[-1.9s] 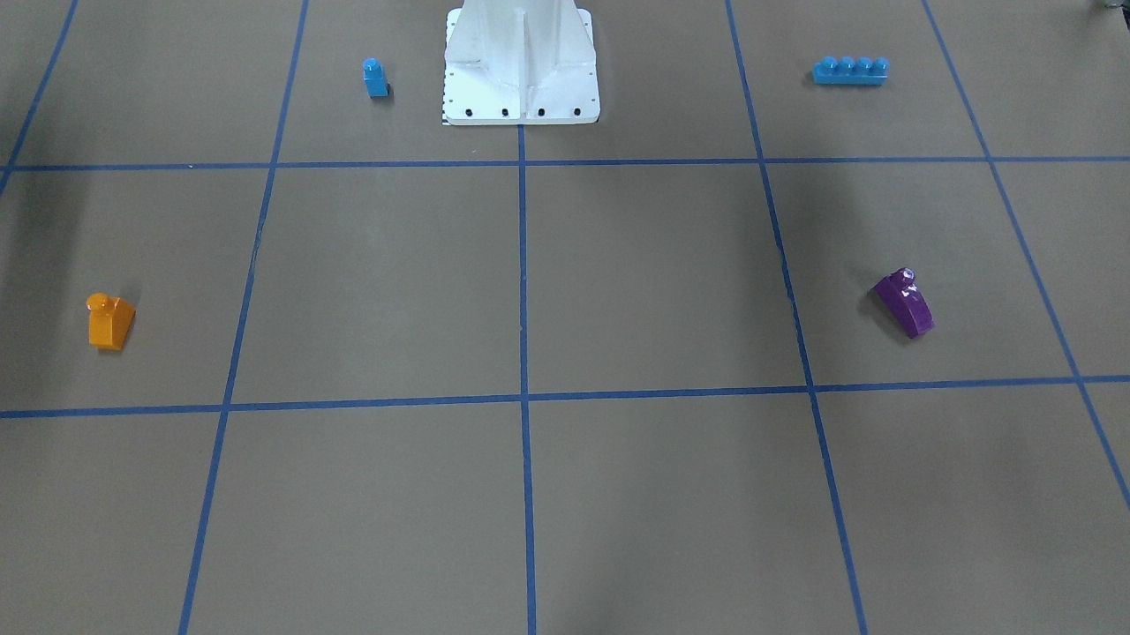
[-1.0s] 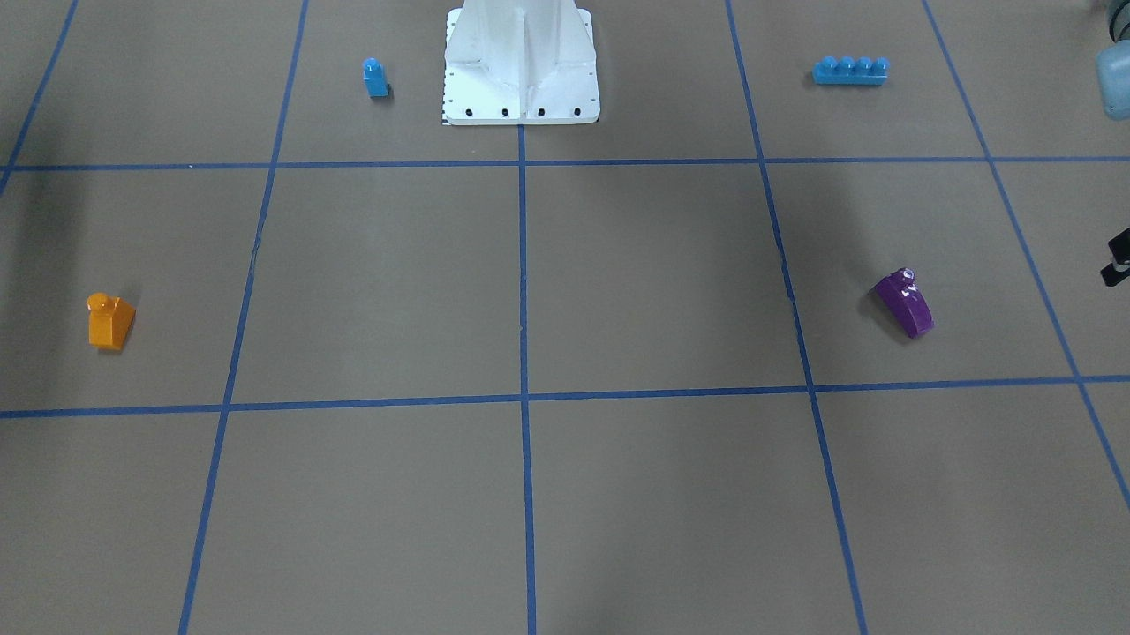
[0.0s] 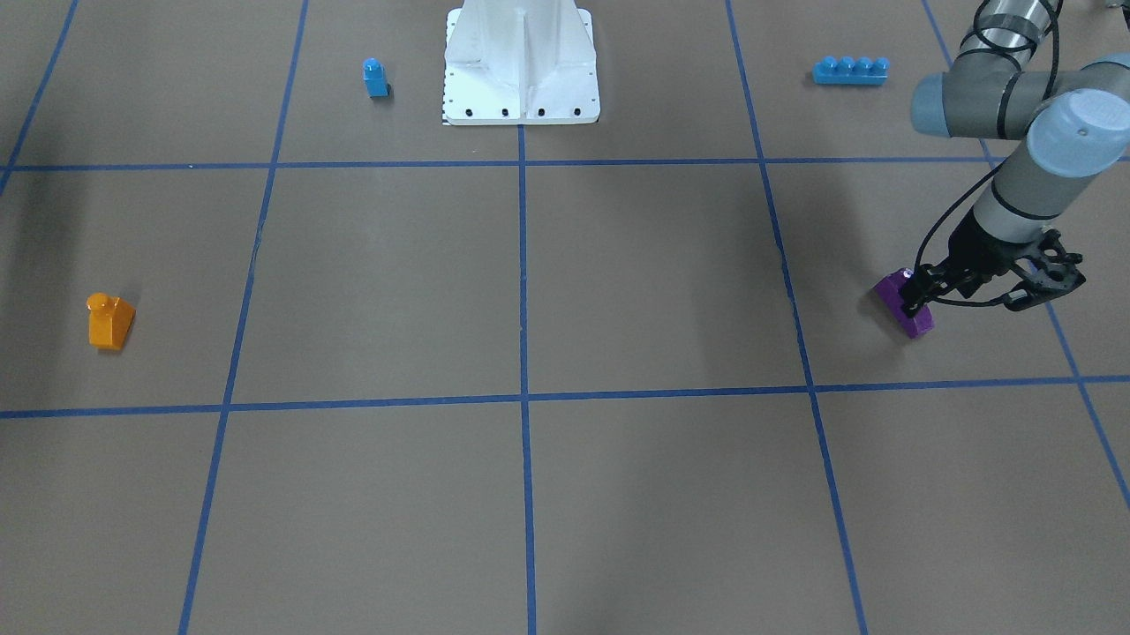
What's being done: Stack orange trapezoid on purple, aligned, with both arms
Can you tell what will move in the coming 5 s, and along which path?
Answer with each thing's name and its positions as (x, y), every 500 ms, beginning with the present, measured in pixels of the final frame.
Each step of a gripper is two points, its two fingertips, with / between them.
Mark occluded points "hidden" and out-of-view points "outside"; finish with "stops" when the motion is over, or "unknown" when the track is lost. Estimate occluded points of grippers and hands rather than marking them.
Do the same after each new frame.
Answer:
purple trapezoid block: (904, 302) (902, 300) (899, 298) (884, 295) (748, 285) (643, 290) (594, 320) (546, 350) (519, 367) stops
robot's left gripper: (960, 298)/(907, 314) (935, 293)/(883, 310) (919, 296)/(885, 306) (891, 283)/(870, 289) (768, 266)/(744, 266) (621, 286)/(597, 278) (536, 337)/(515, 326) (535, 356)/(515, 344) (545, 362)/(510, 340) (558, 368)/(501, 334) (569, 345)/(506, 311)
robot's right gripper: outside outside outside outside outside outside outside outside outside outside (8, 288)/outside

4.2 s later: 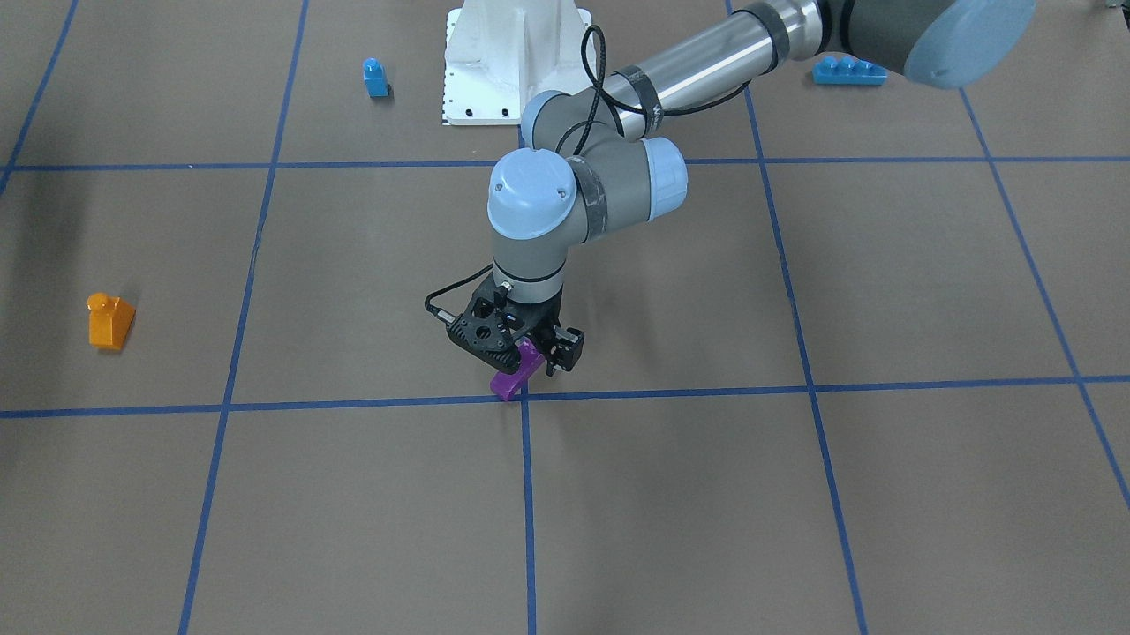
orange trapezoid block: (109, 321) (109, 321) (109, 321) (109, 321) (109, 321) (112, 322) (119, 326) (164, 332) (291, 343) (397, 347) (488, 347)
robot's left gripper: (548, 366)/(505, 340) (563, 358)/(503, 324) (572, 341)/(508, 307) (582, 335)/(517, 300) (587, 334)/(522, 299) (588, 333)/(522, 299) (589, 329)/(524, 295) (668, 316)/(599, 284) (817, 313)/(744, 283) (956, 300)/(878, 274) (1069, 286)/(989, 258)
robot's right gripper: outside outside (62, 295)/outside (112, 313)/(49, 311) (133, 321)/(71, 318) (140, 318)/(82, 316) (132, 320)/(109, 319) (164, 333)/(140, 332) (299, 341)/(274, 337) (444, 357)/(420, 348) (534, 361)/(514, 347)

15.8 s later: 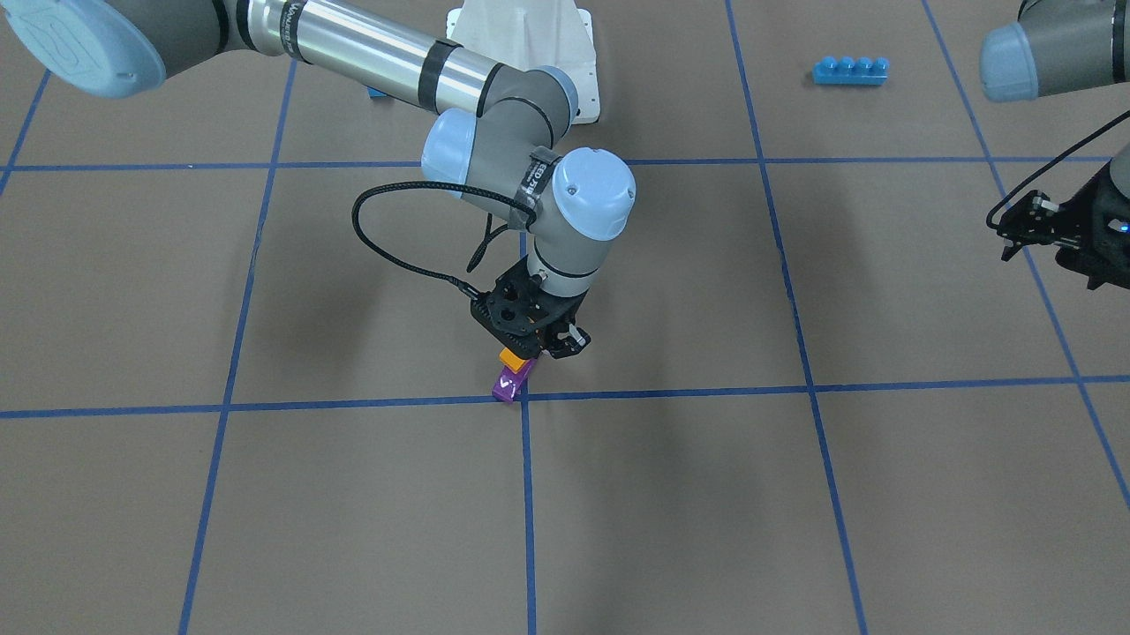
robot's left gripper: (1087, 285)/(1009, 258) (1087, 286)/(1008, 258) (1087, 286)/(1008, 259) (1102, 284)/(1021, 258) outside/(1079, 251) outside outside outside outside outside outside
robot's right gripper: (539, 357)/(521, 342) (553, 366)/(515, 335) (536, 363)/(484, 322) (378, 326)/(313, 293) (136, 314)/(50, 303) outside outside outside stops

